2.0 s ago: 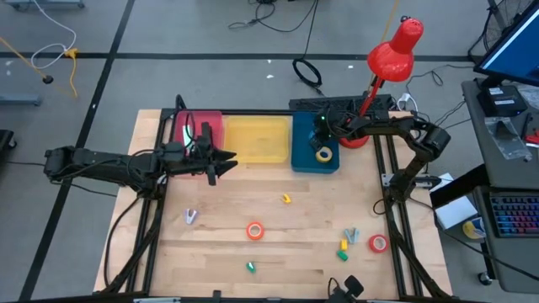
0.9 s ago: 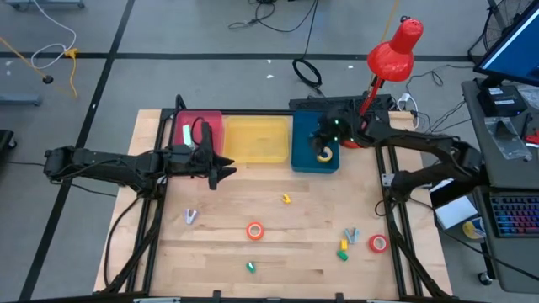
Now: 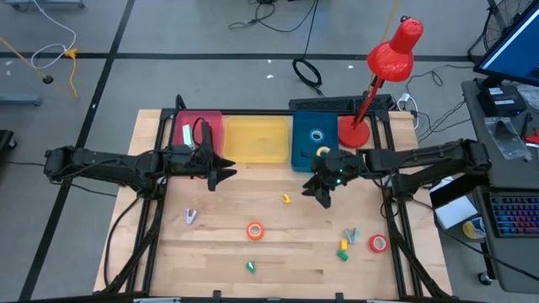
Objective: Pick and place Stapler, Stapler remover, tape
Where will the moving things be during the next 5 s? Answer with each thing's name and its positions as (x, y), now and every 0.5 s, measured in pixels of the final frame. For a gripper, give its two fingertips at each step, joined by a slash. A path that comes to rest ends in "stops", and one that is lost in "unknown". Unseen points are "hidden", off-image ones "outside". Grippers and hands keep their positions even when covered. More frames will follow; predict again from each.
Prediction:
red tape roll: (378, 243) (378, 243) (378, 243) hidden hidden hidden hidden hidden (365, 239) (333, 212) (313, 175)
robot's right gripper: (302, 193)/(303, 188) (336, 211)/(342, 209) (362, 236)/(368, 233) (378, 245)/(385, 243) (376, 246)/(384, 244) (370, 243)/(377, 243) (367, 246)/(374, 245) (372, 247)/(373, 246) (361, 248)/(363, 248) (325, 217)/(326, 217) (305, 163)/(306, 163)

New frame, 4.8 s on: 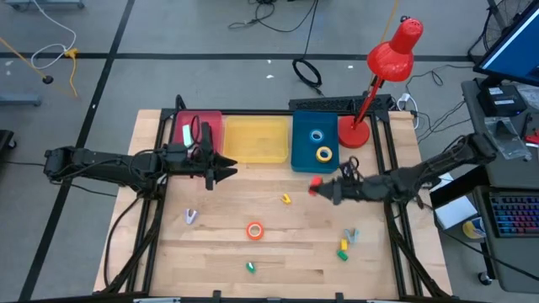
red tape roll: (315, 186) (310, 158) (307, 141) hidden hidden hidden hidden (301, 151) stops
robot's left gripper: (237, 163)/(238, 171) (237, 164)/(238, 171) (236, 165)/(238, 173) (236, 166)/(238, 174) (236, 166)/(238, 174) (236, 166)/(238, 174) (236, 175)/(237, 185) (234, 187)/(233, 198) (231, 197)/(230, 208) (248, 200)/(249, 212) (257, 203)/(262, 215)
robot's right gripper: (309, 186)/(310, 186) (300, 147)/(301, 146) (300, 145)/(302, 144) (303, 153)/(304, 152) (300, 154)/(302, 153) (298, 154)/(303, 151) (291, 146)/(295, 142) (309, 159)/(311, 155) (331, 165)/(331, 161) (338, 173)/(337, 169) (342, 179)/(339, 174)

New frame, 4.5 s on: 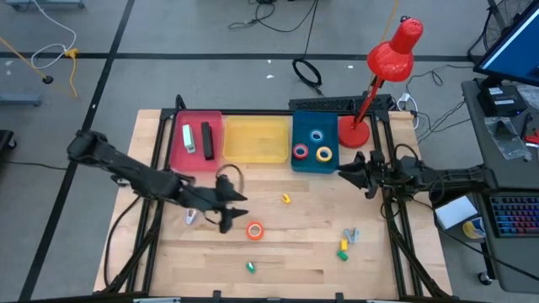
orange tape roll: (255, 231) (255, 231) (255, 231) (255, 231) (255, 231) hidden (255, 231) (259, 231) (296, 183) (304, 143) (310, 141)
robot's left gripper: (248, 200)/(249, 212) (257, 203)/(262, 215) (249, 214)/(256, 224) (247, 218)/(255, 227) (245, 218)/(254, 225) (244, 223)/(252, 231) (245, 226)/(250, 230) (255, 227)/(256, 228) (293, 177)/(294, 178) (301, 131)/(302, 133) (305, 123)/(306, 125)

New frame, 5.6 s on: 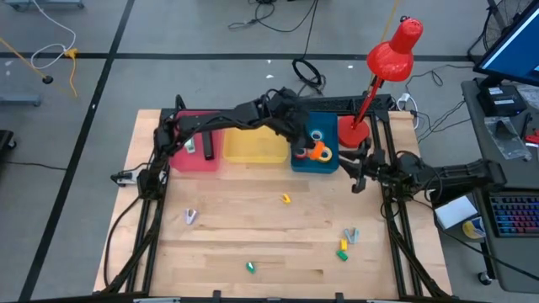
orange tape roll: (317, 151) (316, 145) (316, 142) (319, 150) (321, 153) (322, 153) (321, 156) (320, 158) (319, 159) (312, 151) (300, 126)
robot's left gripper: (316, 146)/(316, 147) (315, 145)/(316, 145) (316, 146)/(317, 146) (318, 154)/(318, 154) (321, 158)/(321, 158) (321, 155)/(322, 156) (307, 149)/(310, 152) (283, 155)/(291, 164) (275, 155)/(283, 166) (249, 162)/(255, 173) (225, 159)/(227, 171)
robot's right gripper: (335, 158)/(336, 153) (324, 147)/(329, 136) (321, 149)/(328, 134) (322, 147)/(329, 133) (319, 147)/(324, 137) (321, 145)/(321, 143) (318, 150)/(319, 148) (319, 152)/(319, 150) (319, 154)/(319, 152) (310, 146)/(311, 145) (301, 119)/(303, 118)

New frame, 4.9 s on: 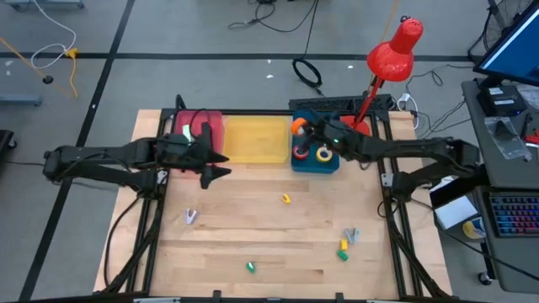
robot's left gripper: (229, 160)/(232, 171) (216, 157)/(218, 168) (216, 157)/(217, 168) (215, 155)/(216, 165) (215, 154)/(216, 165) (215, 154)/(216, 165) (215, 156)/(215, 167) (215, 159)/(215, 170) (215, 159)/(215, 170) (215, 159)/(215, 170) (215, 163)/(214, 175)

